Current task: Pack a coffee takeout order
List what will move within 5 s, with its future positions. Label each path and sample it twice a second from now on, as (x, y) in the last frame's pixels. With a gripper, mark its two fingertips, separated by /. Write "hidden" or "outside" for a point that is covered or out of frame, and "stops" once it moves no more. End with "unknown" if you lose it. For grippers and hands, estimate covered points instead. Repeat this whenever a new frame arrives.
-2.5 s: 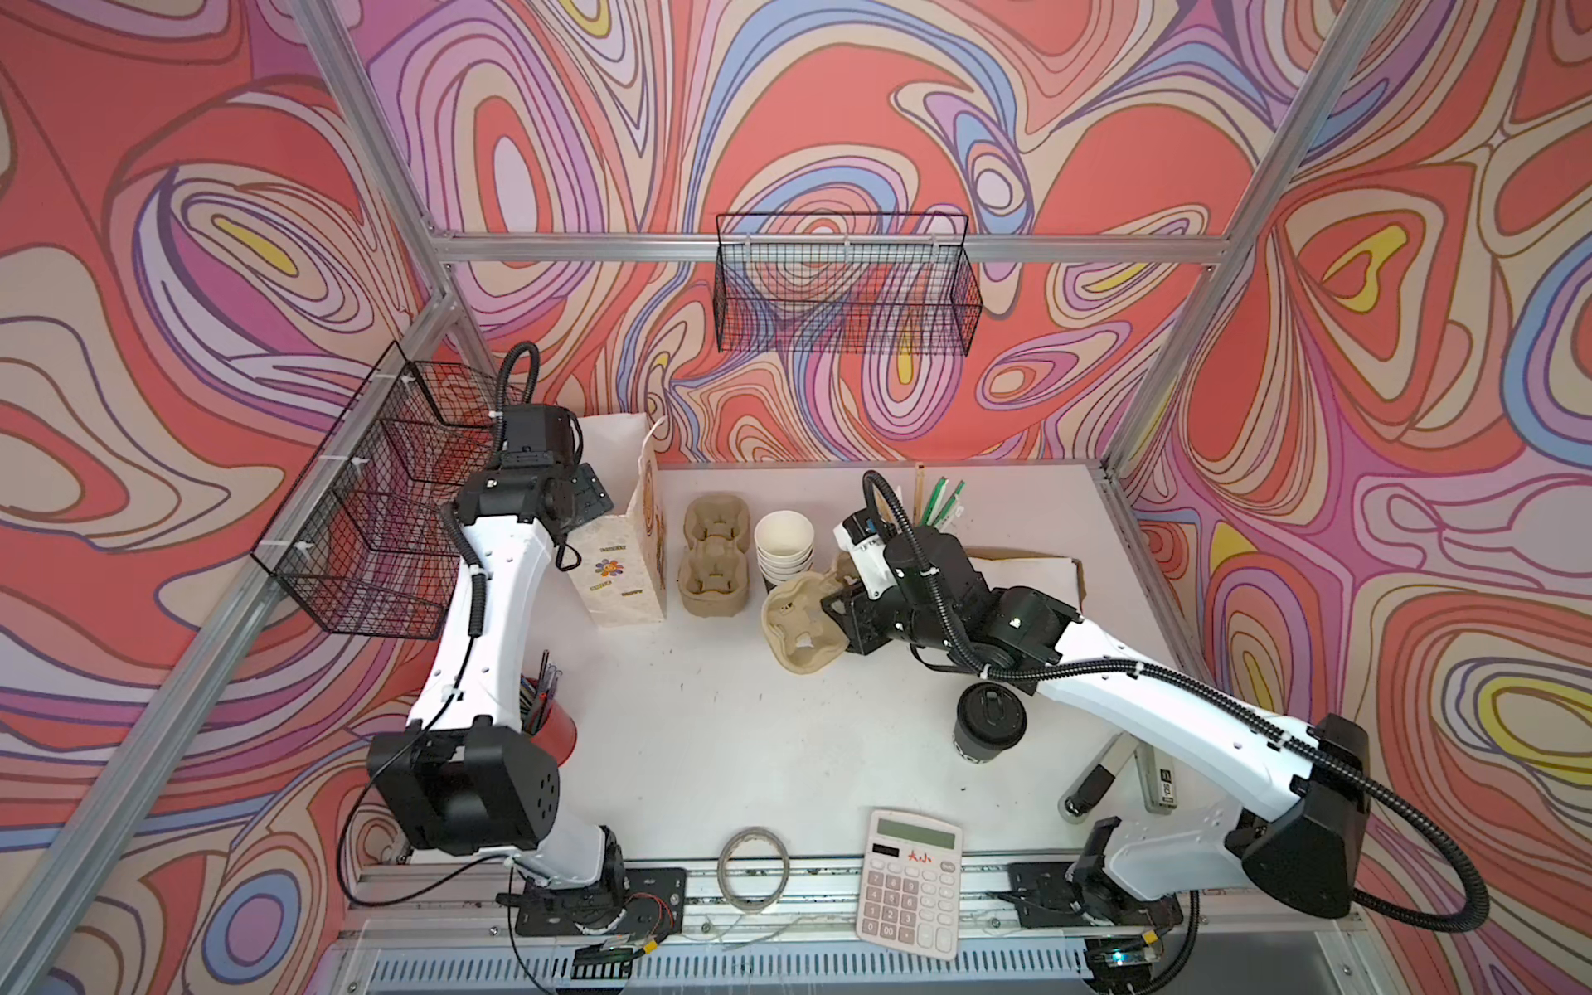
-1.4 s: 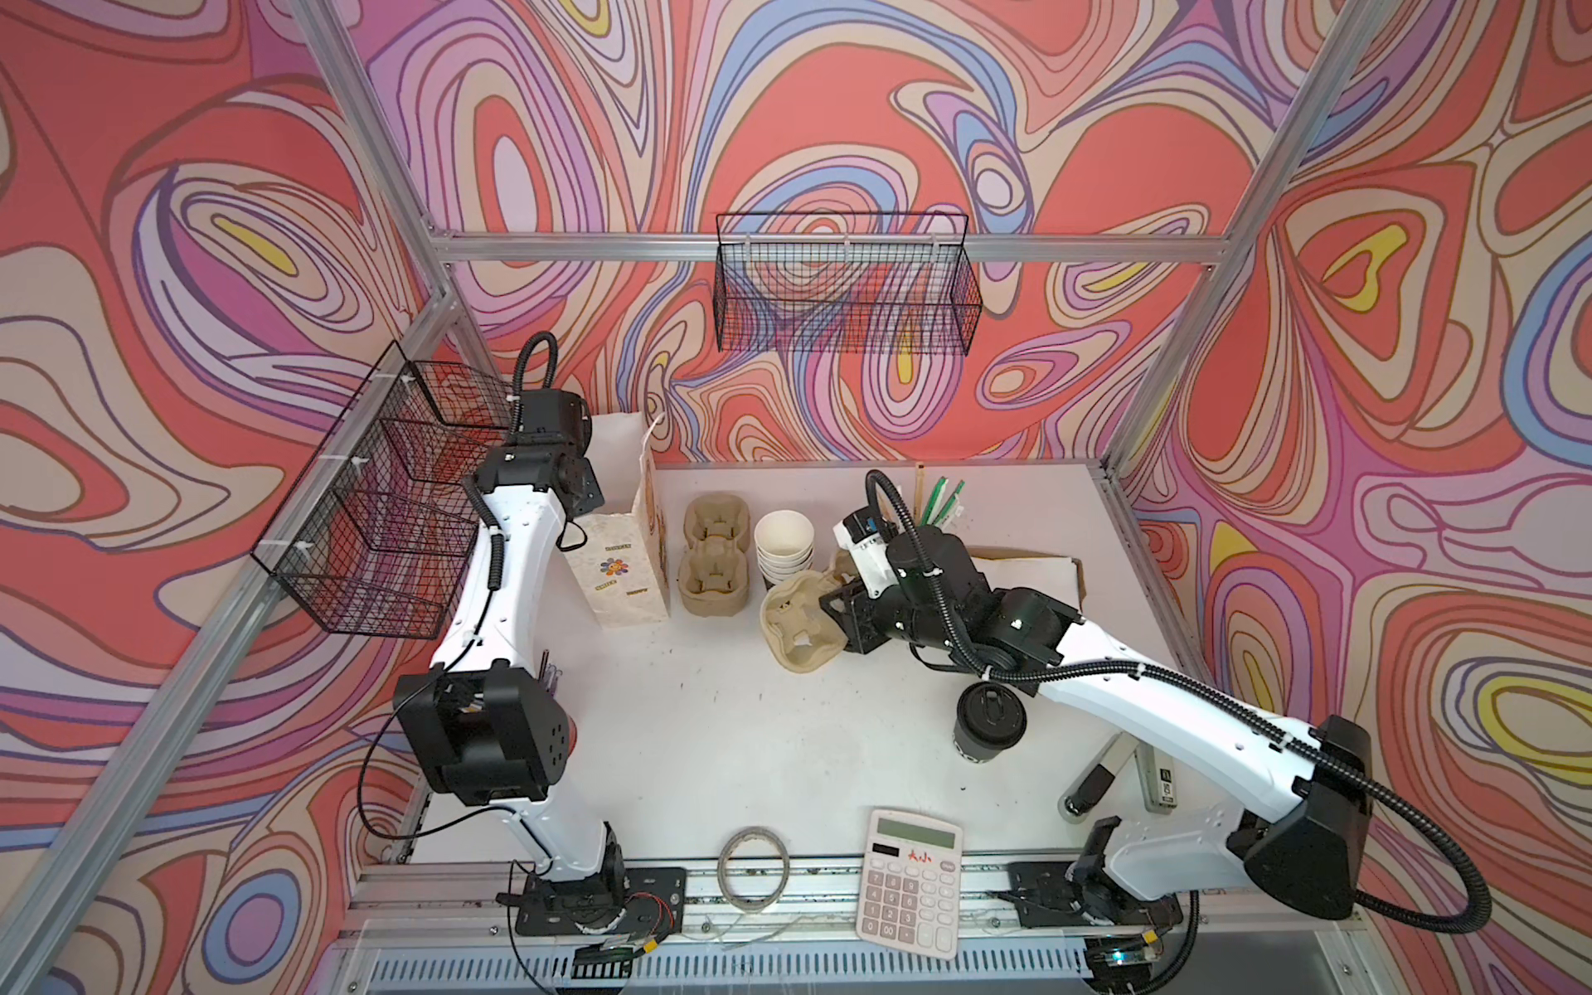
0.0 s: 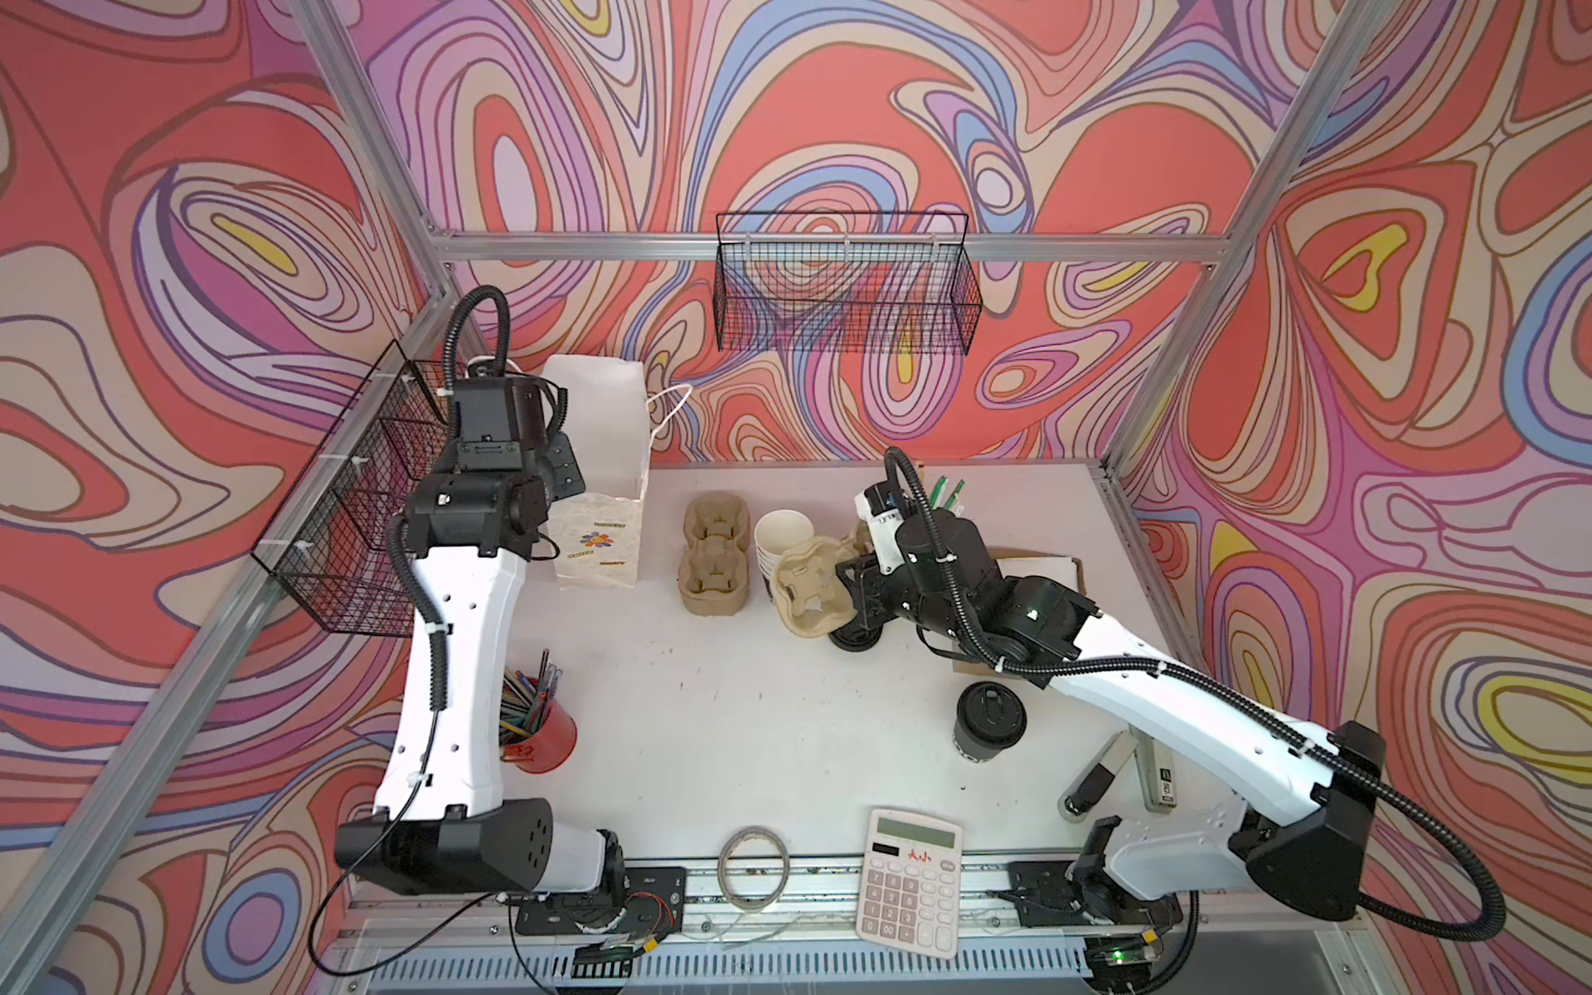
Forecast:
white paper bag: (597, 473) (592, 460) (647, 537) (695, 583) (744, 629) (780, 664) (800, 680) (808, 680) (815, 687) stops
brown pulp cup carrier: (816, 585) (843, 550) (883, 535) (895, 520) (908, 506) (915, 500) (913, 506) (893, 532) (849, 574) (819, 600) (803, 624)
robot's left gripper: (533, 463)/(536, 463) (522, 475)/(525, 475) (564, 549)/(567, 549) (609, 603)/(611, 603) (659, 634)/(661, 634) (710, 650)/(711, 651) (741, 645)/(742, 646) (761, 643)/(762, 644) (760, 630)/(772, 641) (741, 608)/(768, 629) (730, 614)/(756, 632)
robot's right gripper: (838, 570)/(852, 565) (867, 538)/(883, 534) (911, 527)/(927, 524) (936, 498)/(953, 496) (947, 488)/(964, 486) (950, 482)/(966, 480) (937, 491)/(952, 488) (927, 512)/(939, 508) (877, 557)/(887, 552) (842, 582)/(852, 577) (816, 612)/(826, 606)

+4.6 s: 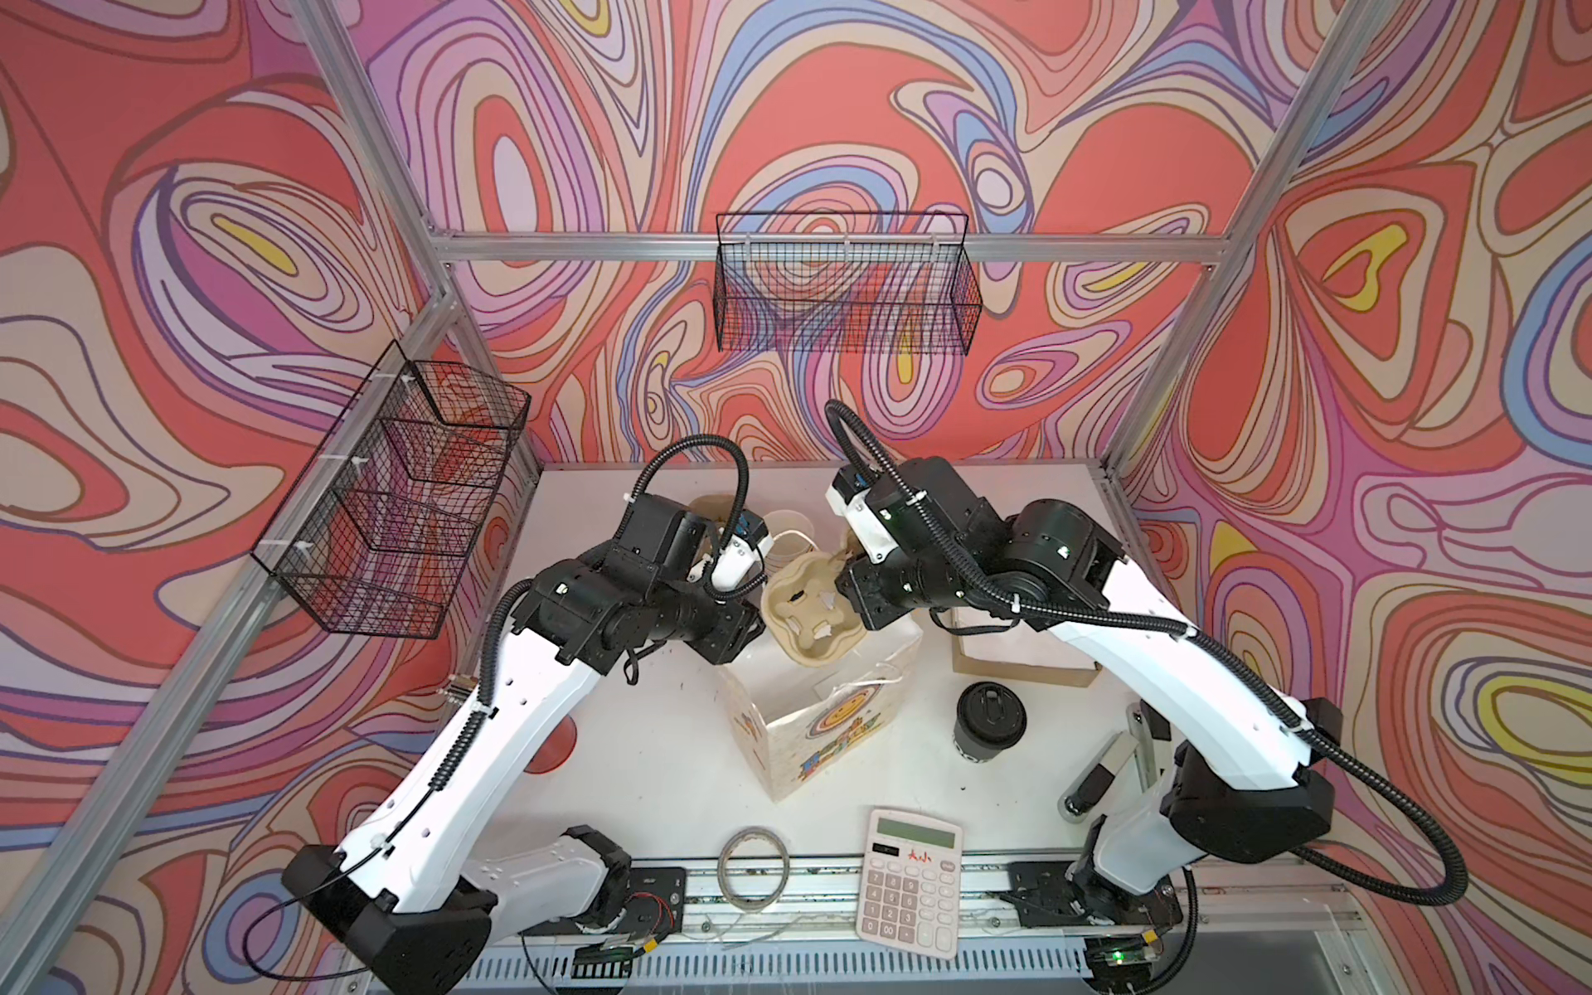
brown pulp cup carrier: (813, 604) (801, 628) (789, 652) (785, 656) (789, 647) (792, 643) (789, 644) (794, 639) (800, 634) (806, 629) (814, 627)
robot's left gripper: (736, 607)/(765, 628) (731, 615)/(756, 632) (739, 620)/(756, 631) (736, 621)/(752, 632) (733, 620)/(750, 631) (715, 624)/(743, 641) (714, 622)/(750, 637) (713, 629)/(773, 656) (726, 646)/(783, 672) (718, 656)/(773, 679) (716, 660)/(760, 677)
robot's right gripper: (840, 586)/(850, 580) (816, 617)/(827, 611) (810, 638)/(820, 632) (802, 647)/(811, 642) (816, 626)/(825, 622) (816, 627)/(825, 623) (816, 628)/(824, 625) (824, 616)/(833, 613) (827, 620)/(835, 617) (836, 612)/(845, 609) (841, 614)/(850, 611)

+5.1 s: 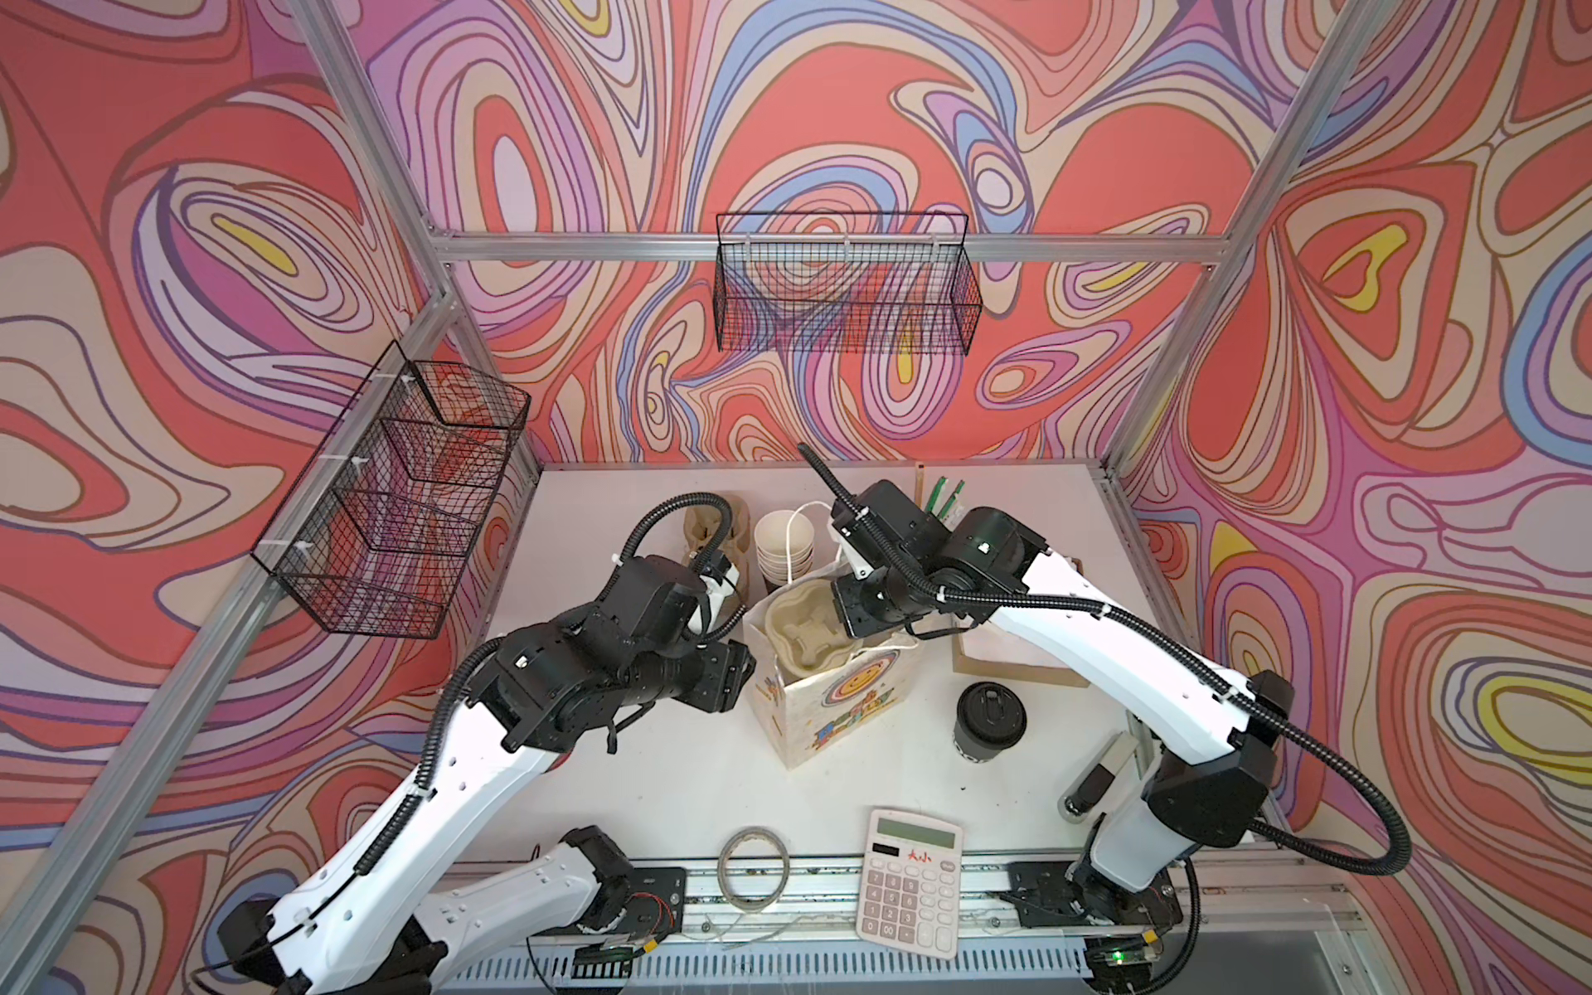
brown pulp cup carrier: (816, 627) (819, 626) (822, 625) (823, 624) (823, 624) (824, 624) (825, 623) (826, 624) (828, 637) (828, 642) (821, 669)
robot's left gripper: (710, 650)/(754, 666) (715, 613)/(763, 622) (723, 618)/(761, 624) (717, 633)/(745, 640) (708, 616)/(752, 618) (733, 621)/(776, 620) (735, 630)/(758, 630) (729, 629)/(746, 630) (726, 592)/(775, 601) (780, 584)/(819, 598) (802, 595)/(804, 596)
robot's right gripper: (842, 612)/(851, 609) (846, 617)/(855, 615) (850, 615)/(859, 612) (854, 610)/(863, 607) (853, 610)/(862, 608) (854, 615)/(862, 612) (855, 612)/(864, 610) (855, 607)/(863, 605) (858, 621)/(866, 619) (858, 626)/(866, 622) (849, 653)/(857, 649)

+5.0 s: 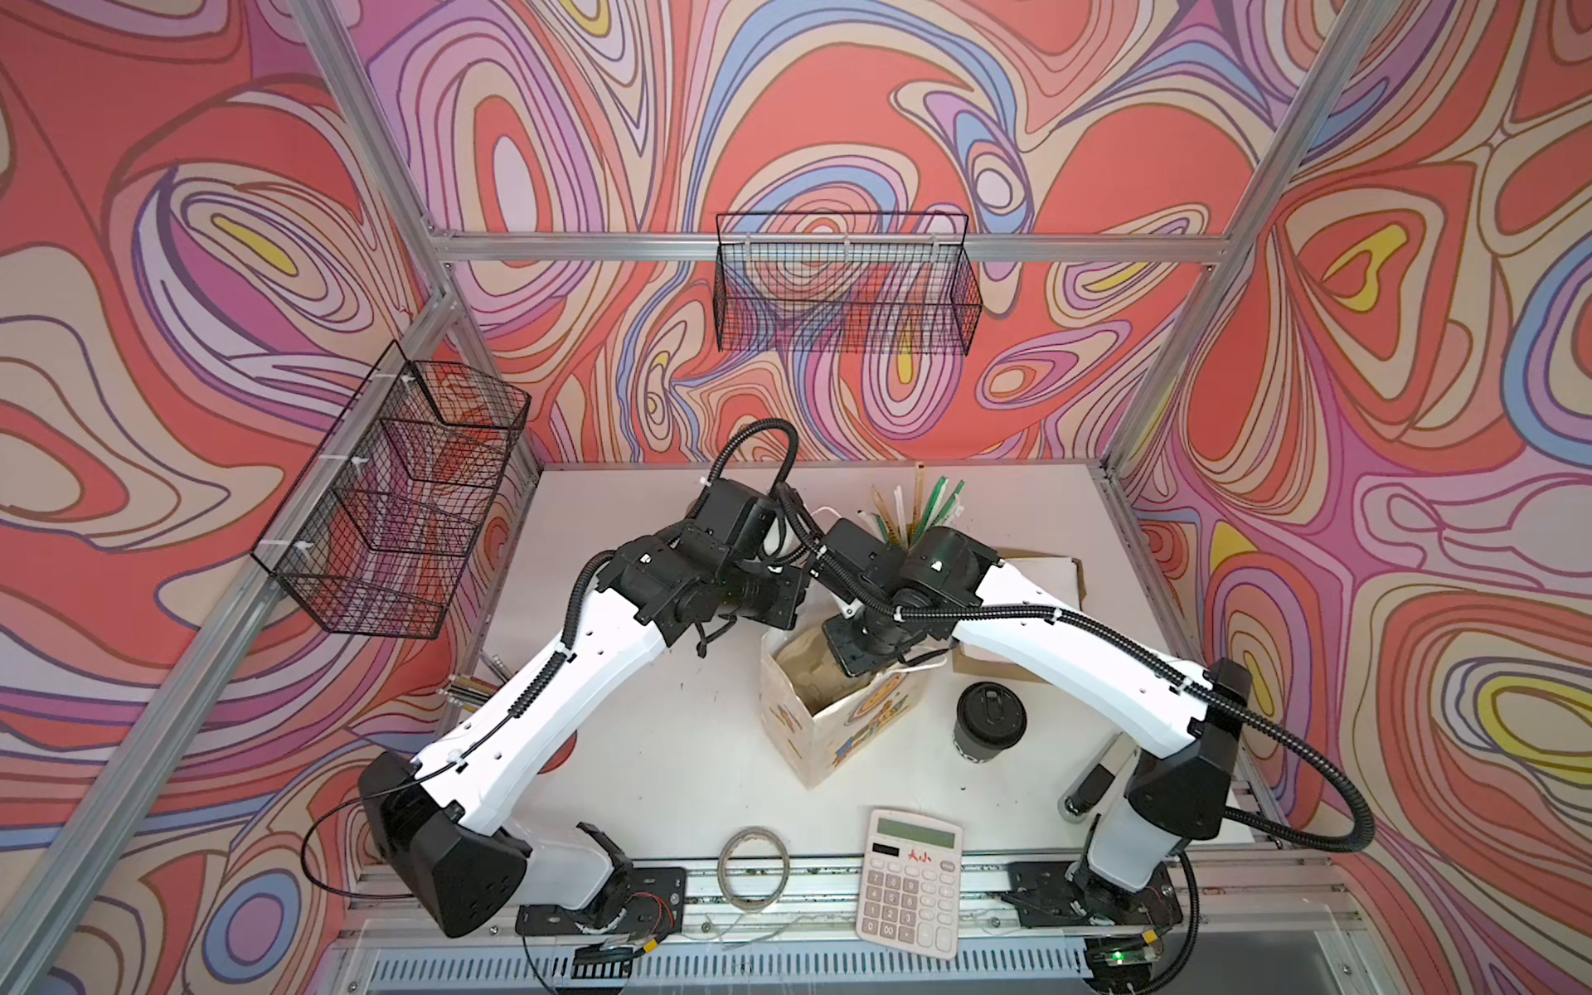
brown pulp cup carrier: (821, 669) (816, 684) (813, 692) (815, 700) (817, 709) (818, 714) hidden hidden hidden hidden hidden
robot's left gripper: (802, 595)/(804, 596) (784, 608)/(786, 609) (775, 605)/(777, 606) (777, 608)/(779, 608) (773, 609)/(775, 610) stops
robot's right gripper: (849, 653)/(857, 649) (836, 672)/(844, 667) (832, 682)/(840, 676) (838, 696)/(847, 690) (836, 707)/(845, 700) (835, 719)/(844, 713) (842, 731)/(852, 724) (839, 731)/(849, 724) (835, 717)/(860, 705) (841, 729)/(866, 718) (828, 730)/(858, 717)

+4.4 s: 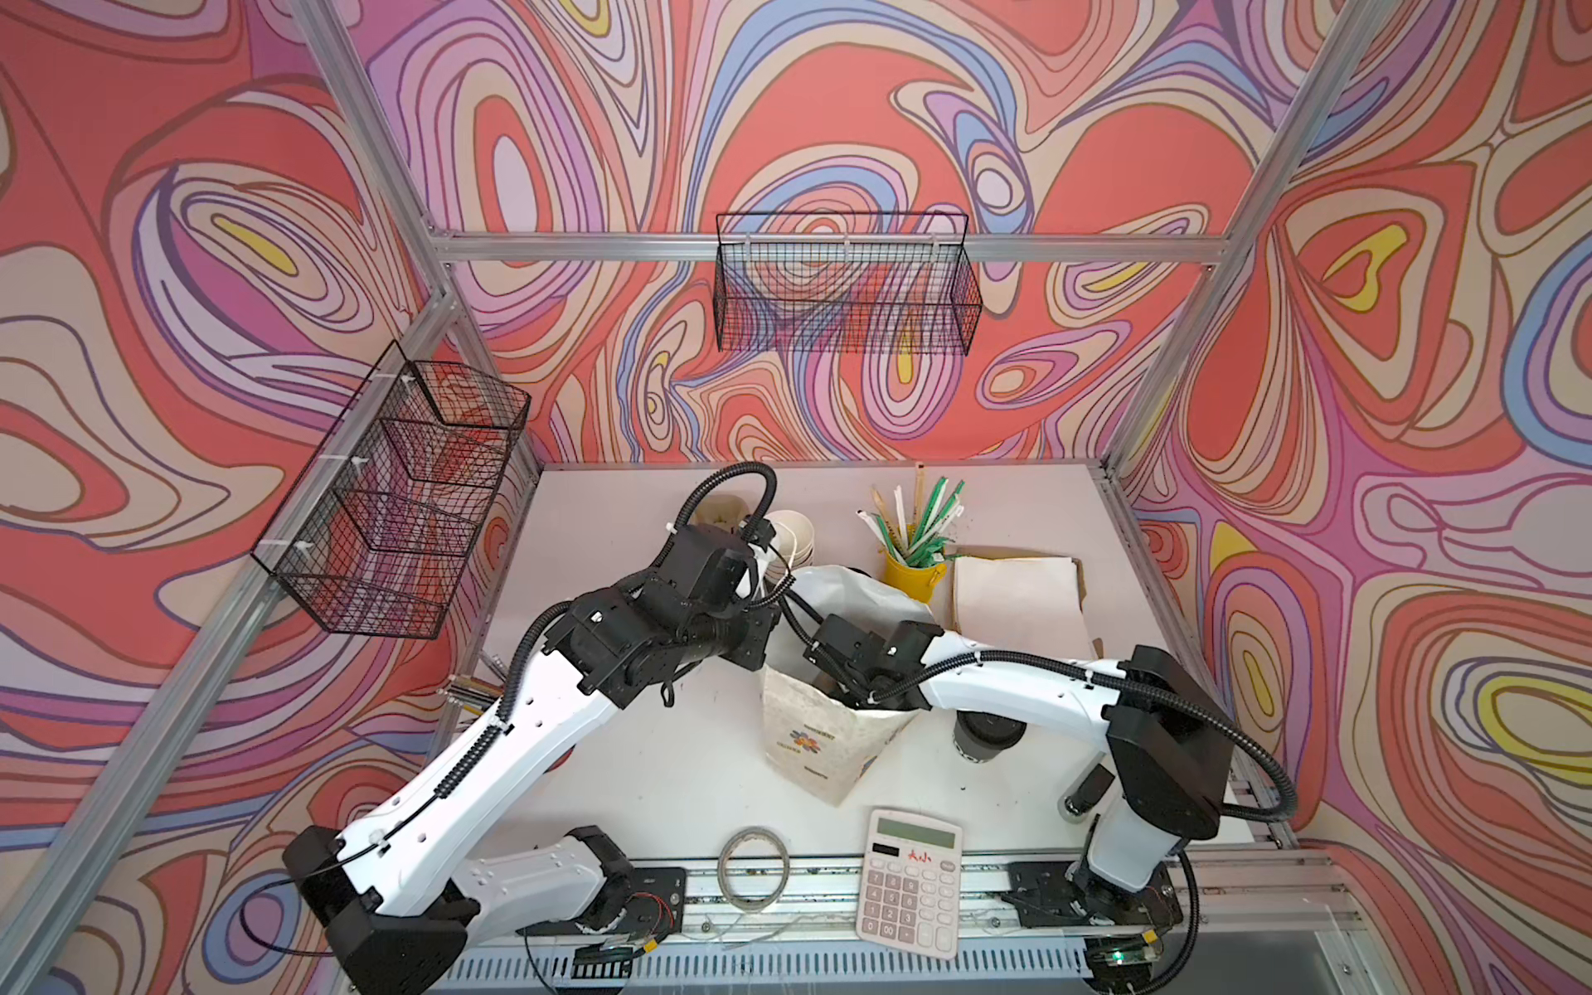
white paper bag: (841, 682) (839, 682) (837, 681) (833, 679) (828, 677) (820, 678) (810, 679) (801, 681) stops
robot's left gripper: (767, 616)/(769, 617) (768, 619)/(770, 620) (763, 624)/(765, 625) (761, 627)/(763, 627) (760, 625)/(763, 626) (763, 627)/(765, 627) (764, 631)/(766, 632) (757, 640)/(761, 640) (736, 634)/(768, 637) (705, 594)/(765, 602) (723, 600)/(772, 610)
robot's right gripper: (842, 728)/(866, 717) (829, 729)/(857, 717) (822, 732)/(861, 714) (818, 733)/(858, 715) (801, 695)/(849, 677) (783, 657)/(834, 640) (770, 628)/(820, 613) (759, 591)/(806, 579) (760, 566)/(810, 553) (774, 536)/(842, 521) (823, 584)/(865, 576)

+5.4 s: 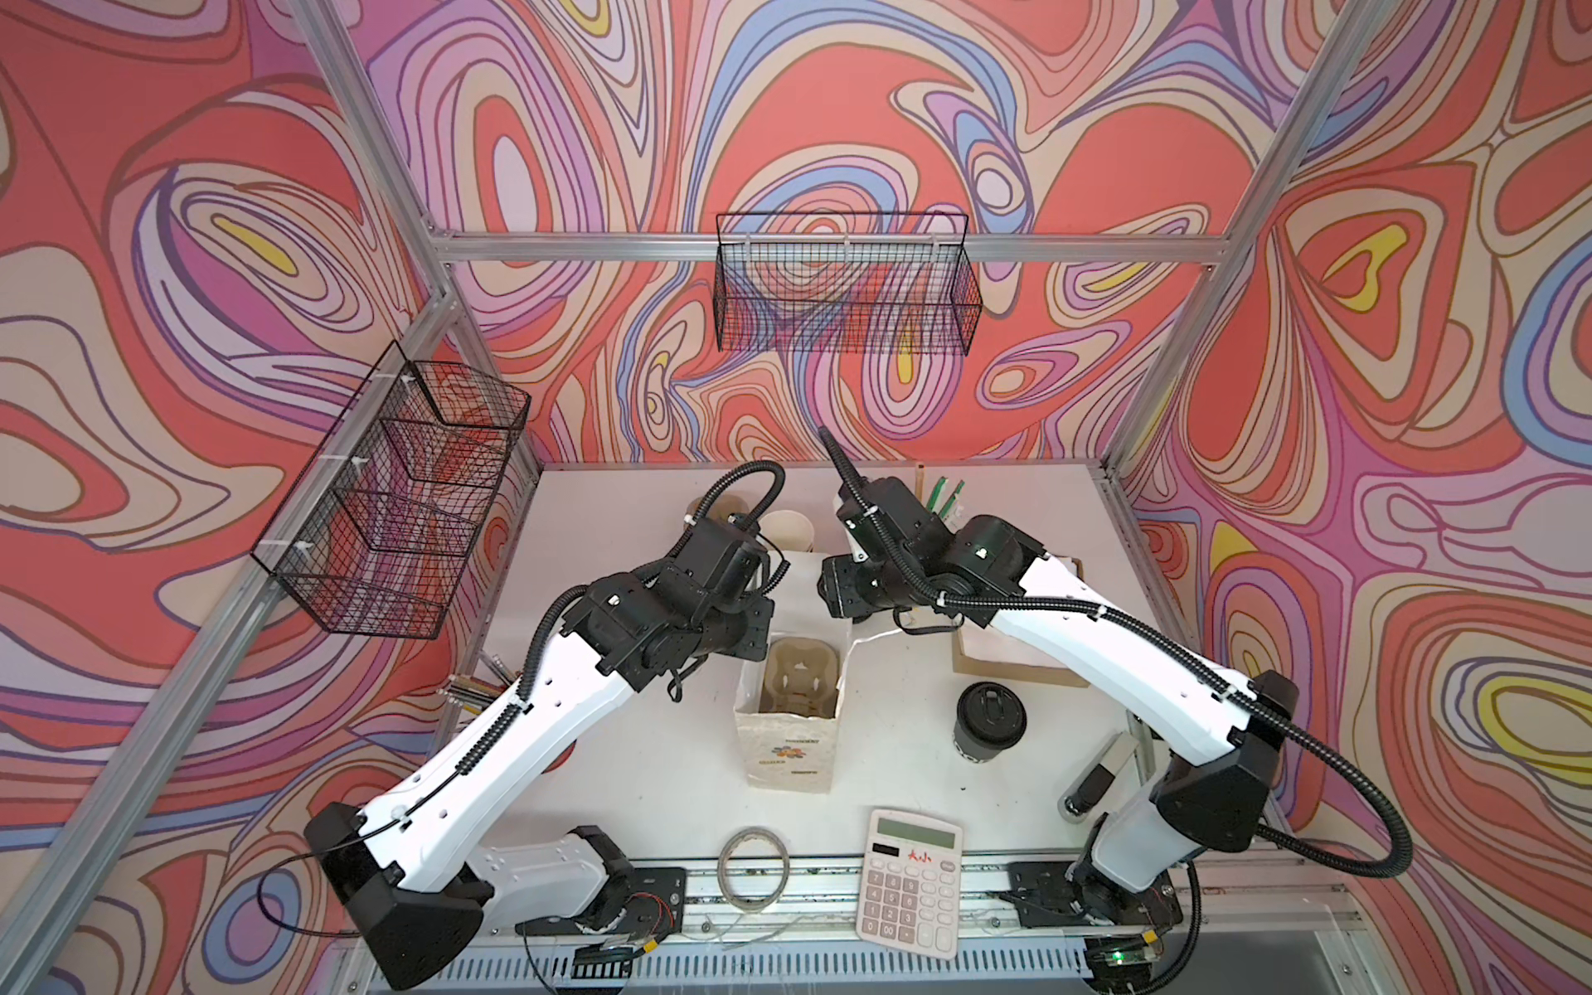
brown pulp cup carrier: (801, 692) (795, 678) (789, 665) (781, 652) (776, 654) (789, 677) (796, 691) stops
robot's left gripper: (745, 616)/(767, 620) (747, 625)/(749, 625) (731, 623)/(733, 623) (724, 622)/(725, 622) (724, 622)/(726, 622) (735, 623)/(737, 622) (748, 639)/(750, 638) (755, 637)/(757, 637) (748, 638)/(762, 632) (717, 640)/(773, 623) (685, 626)/(757, 621)
robot's right gripper: (820, 588)/(856, 582) (810, 558)/(863, 546) (802, 534)/(854, 517) (795, 543)/(845, 523) (797, 546)/(848, 528) (821, 519)/(877, 504) (877, 536)/(948, 525) (922, 550)/(999, 543) (945, 576)/(1021, 573) (947, 616)/(1018, 614) (952, 640)/(1020, 637)

